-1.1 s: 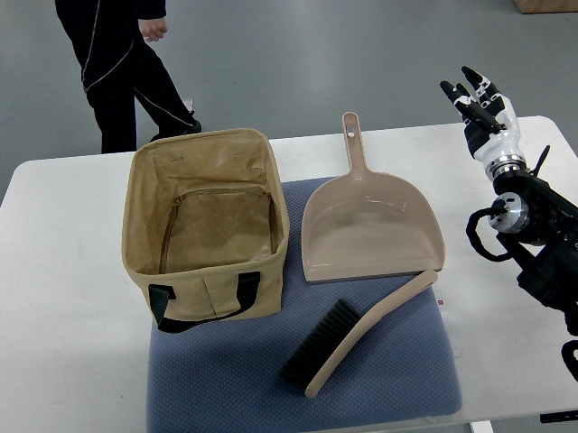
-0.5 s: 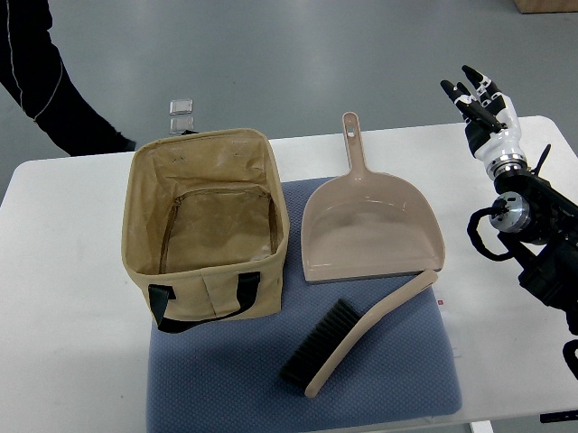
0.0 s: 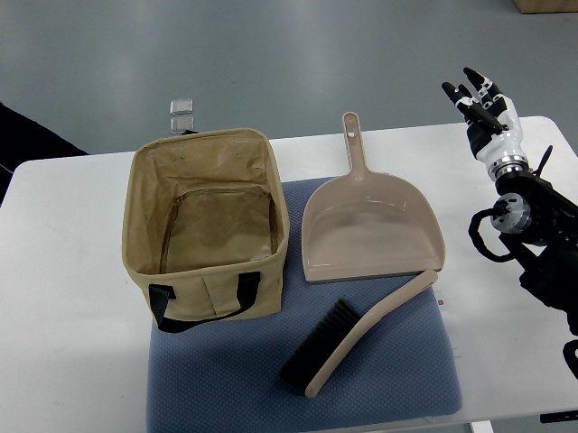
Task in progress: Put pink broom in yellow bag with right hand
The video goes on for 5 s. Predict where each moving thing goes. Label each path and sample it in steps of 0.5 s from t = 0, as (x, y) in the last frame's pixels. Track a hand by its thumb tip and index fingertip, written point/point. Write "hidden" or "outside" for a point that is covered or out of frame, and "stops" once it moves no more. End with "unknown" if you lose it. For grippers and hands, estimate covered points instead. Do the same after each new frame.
white and black robot hand: (443, 84)/(465, 69) (444, 82)/(466, 66) (419, 150)/(418, 125) (395, 217)/(370, 184) (402, 269)/(366, 248) (400, 307)/(362, 290) (402, 312)/(366, 296) (401, 311)/(367, 296) (399, 309)/(369, 296) (395, 303)/(371, 295) (390, 296)/(371, 293)

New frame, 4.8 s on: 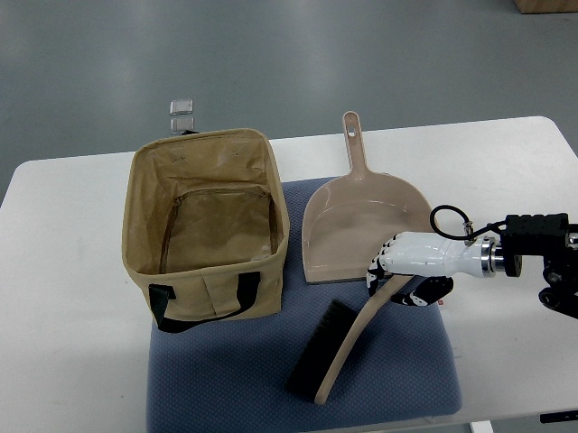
pink broom with black bristles: (349, 335) (350, 332) (363, 307) (390, 253) (418, 120) (327, 157) (236, 195) (218, 215) (218, 227) stops
white and black robot hand: (391, 299)/(371, 294) (389, 293)/(371, 290) (403, 268)/(384, 265) (438, 222)/(420, 215) (476, 92)/(455, 80) (380, 125)/(360, 116) (284, 158)/(265, 151) (261, 178)/(239, 167) (267, 163)/(244, 144) (330, 103)/(328, 69) (405, 80)/(421, 50)

